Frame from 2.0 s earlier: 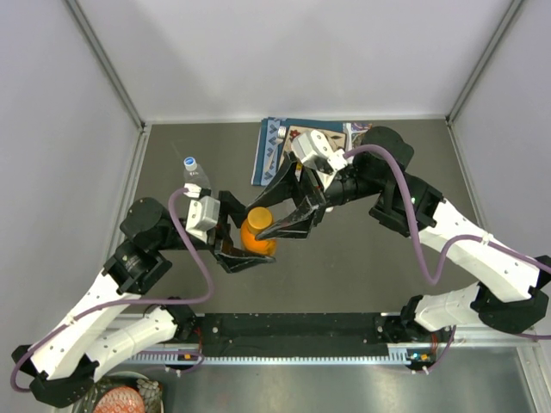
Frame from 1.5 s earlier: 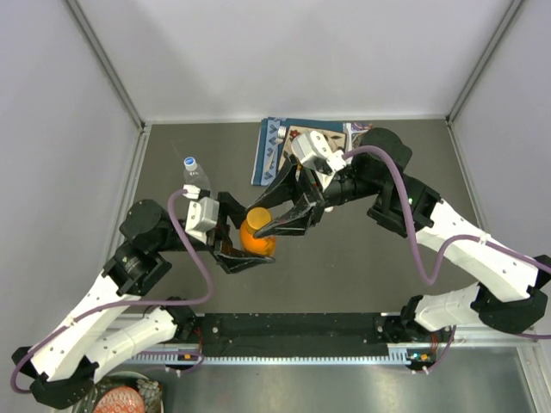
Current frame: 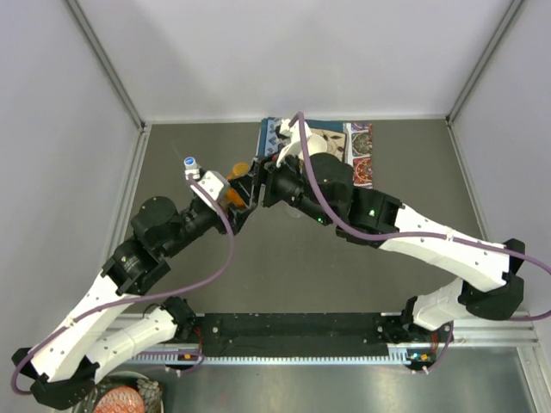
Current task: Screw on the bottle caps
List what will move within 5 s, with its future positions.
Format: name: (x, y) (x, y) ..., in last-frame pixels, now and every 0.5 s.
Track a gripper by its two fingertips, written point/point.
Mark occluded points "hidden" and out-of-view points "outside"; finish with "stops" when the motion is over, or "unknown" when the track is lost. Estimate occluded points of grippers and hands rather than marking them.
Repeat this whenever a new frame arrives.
orange juice bottle: (235, 186) (248, 209) (258, 237) (259, 249) (259, 246) (258, 240) (258, 235) (256, 220) (246, 199) (236, 190) (254, 223)
robot's left gripper: (237, 184)/(256, 202) (245, 182)/(262, 204) (279, 239)/(273, 270) (279, 246)/(270, 276) (279, 243)/(272, 273) (280, 241)/(273, 271) (279, 237)/(273, 267) (269, 213)/(275, 240) (247, 194)/(263, 214) (235, 182)/(255, 200) (269, 218)/(272, 247)
robot's right gripper: (230, 181)/(248, 172) (251, 195)/(274, 168) (274, 229)/(266, 181) (264, 245)/(247, 211) (264, 247)/(247, 219) (260, 244)/(248, 224) (256, 239)/(247, 222) (248, 215)/(246, 199) (234, 182)/(243, 174) (229, 185)/(253, 174) (281, 214)/(282, 174)

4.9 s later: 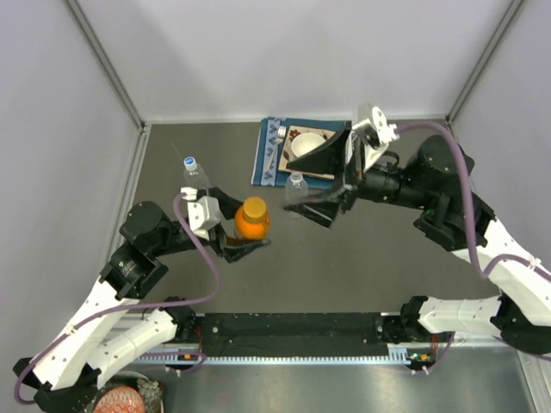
orange juice bottle: (252, 220) (263, 242) (262, 241) (258, 245) (257, 241) (255, 231) (245, 203) (239, 199) (232, 198) (225, 198) (210, 211)
robot's left gripper: (265, 211)/(271, 239) (281, 237)/(275, 266) (281, 237)/(275, 266) (278, 239)/(271, 269) (277, 236)/(271, 266) (275, 228)/(273, 258) (252, 196)/(266, 218) (245, 195)/(261, 214) (243, 194)/(260, 213) (225, 192)/(251, 218) (123, 192)/(165, 202)
robot's right gripper: (279, 203)/(285, 166) (265, 245)/(250, 213) (266, 247)/(249, 220) (258, 241)/(243, 211) (256, 236)/(245, 217) (252, 228)/(245, 212) (234, 193)/(238, 181) (231, 188)/(239, 177) (230, 192)/(238, 181) (230, 198)/(239, 186) (212, 207)/(219, 196)

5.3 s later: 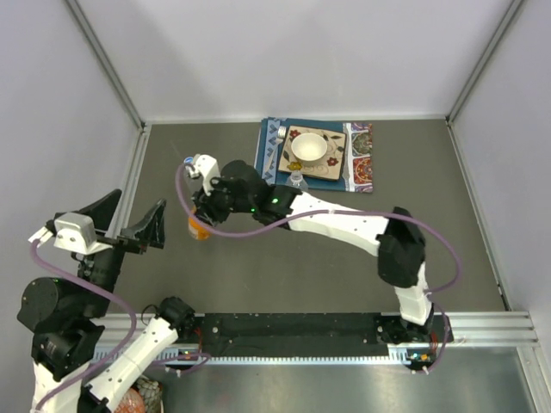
orange juice bottle: (200, 222) (196, 229) (199, 235) stops
robot's left gripper: (121, 188)/(163, 197) (116, 181)/(159, 189) (119, 181)/(160, 189) (123, 181)/(164, 189) (128, 181)/(168, 190) (137, 178)/(178, 192) (241, 188)/(260, 217) (337, 174)/(346, 204) (337, 184)/(341, 194) (325, 191)/(330, 203) (324, 196)/(330, 209)
robot's right gripper: (195, 214)/(201, 204) (181, 225)/(185, 214) (188, 234)/(192, 223) (189, 238)/(196, 221) (189, 240)/(200, 214) (214, 223)/(231, 192) (336, 155)/(349, 149) (419, 158)/(439, 161) (413, 173)/(431, 178) (404, 172)/(424, 177) (398, 174)/(419, 178)

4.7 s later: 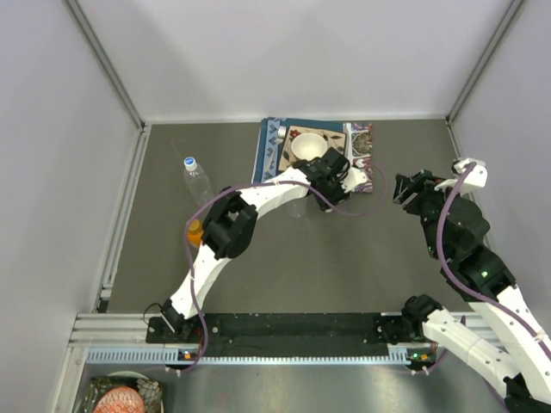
white bottle cap: (328, 206) (328, 206) (329, 209) (334, 220) (341, 227) (342, 205) (331, 197) (320, 189) (319, 184) (320, 181) (320, 179)
robot's left gripper: (325, 195)/(330, 207) (324, 195)/(330, 208) (327, 201)/(330, 208) (333, 217)/(333, 217) (340, 224)/(340, 224) (347, 186)/(347, 186) (314, 173)/(314, 173) (317, 183)/(317, 183) (320, 178)/(320, 178) stops
robot's right gripper: (400, 173)/(421, 178) (396, 174)/(417, 178) (394, 175)/(414, 178) (395, 175)/(414, 179) (398, 176)/(417, 180) (391, 164)/(417, 160) (339, 209)/(361, 175) (327, 207)/(343, 167) (311, 193)/(329, 163) (313, 184)/(326, 164) (310, 187)/(322, 168)

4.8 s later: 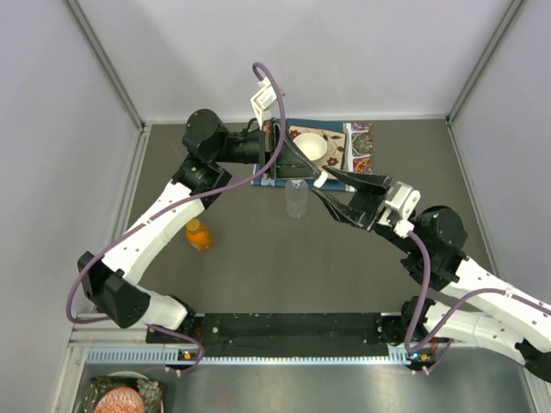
clear plastic bottle: (296, 195) (296, 195) (296, 195) (296, 195) (296, 195) (296, 197) (296, 206) (298, 227) (300, 247) (299, 254) (297, 259)
white bottle cap: (320, 179) (320, 179) (327, 181) (348, 181) (362, 181) (362, 181) (368, 180) (384, 179) (399, 178) (392, 178) (384, 177)
robot's left gripper: (321, 174)/(321, 174) (320, 173)/(320, 173) (310, 162)/(309, 165) (280, 167)/(292, 186) (281, 171)/(296, 194) (293, 167)/(306, 182) (302, 176)/(307, 184) (328, 218)/(331, 228) (332, 241)/(334, 251) (330, 253)/(331, 263) (324, 251)/(327, 278)
robot's right gripper: (312, 184)/(323, 167) (311, 185)/(321, 169) (314, 183)/(321, 173) (339, 182)/(347, 171) (353, 182)/(360, 172) (352, 182)/(360, 173) (357, 181)/(365, 172) (382, 175)/(391, 167) (390, 178)/(400, 171) (381, 176)/(390, 169) (373, 177)/(381, 170)

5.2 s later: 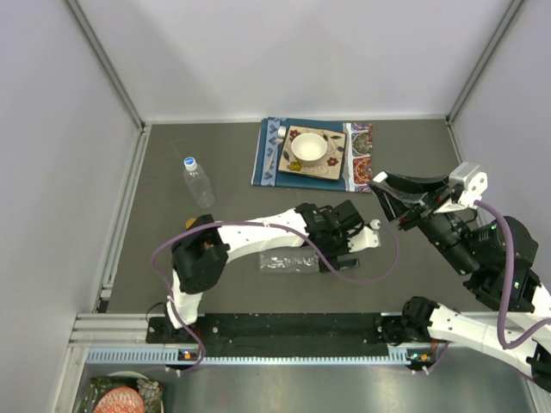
clear plastic bottle: (296, 262) (296, 262) (296, 262) (296, 262) (292, 261) (277, 254) (252, 227) (255, 233) (264, 226) (264, 225) (260, 226)
white bottle cap: (380, 177) (373, 178) (370, 178) (370, 178) (369, 177) (361, 179) (329, 208) (313, 222) (308, 231) (303, 230) (296, 225)
robot's left gripper: (327, 240)/(331, 269) (297, 234)/(301, 266) (284, 241)/(286, 271) (279, 253)/(281, 280) (280, 252)/(284, 273) (266, 247)/(269, 266) (227, 217)/(231, 245) (237, 219)/(240, 245) (243, 218)/(246, 242) stops
robot's right gripper: (371, 178)/(380, 171) (366, 179)/(374, 173) (362, 180)/(370, 173) (362, 180)/(370, 174) (362, 177)/(371, 171) (354, 177)/(362, 170) (325, 217)/(330, 207) (309, 230)/(310, 218) (306, 242)/(306, 231) (302, 232)/(303, 222) (294, 231)/(295, 221)

